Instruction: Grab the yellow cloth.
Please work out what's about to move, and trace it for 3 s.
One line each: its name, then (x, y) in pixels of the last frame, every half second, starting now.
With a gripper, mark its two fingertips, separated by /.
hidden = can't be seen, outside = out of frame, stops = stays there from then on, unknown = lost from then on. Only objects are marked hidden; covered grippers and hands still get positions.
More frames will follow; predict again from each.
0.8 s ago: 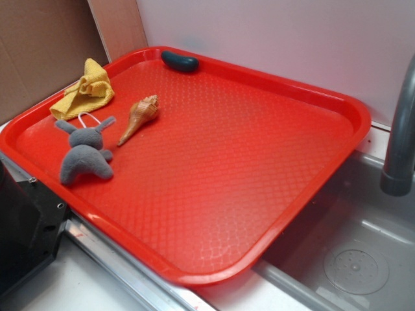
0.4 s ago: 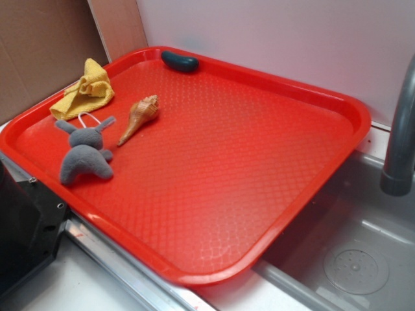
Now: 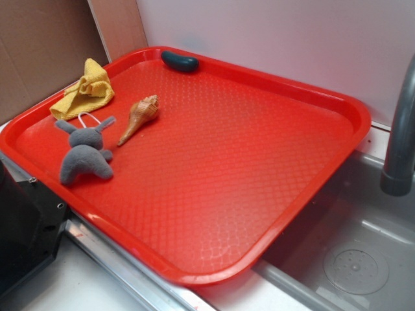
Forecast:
yellow cloth: (85, 93) (85, 93) (85, 93) (86, 92) (93, 84) (100, 76) (107, 68)
robot gripper: outside outside outside (88, 83)/(124, 69) (94, 73)/(122, 62) (101, 62)/(121, 56) (107, 51)/(120, 50)

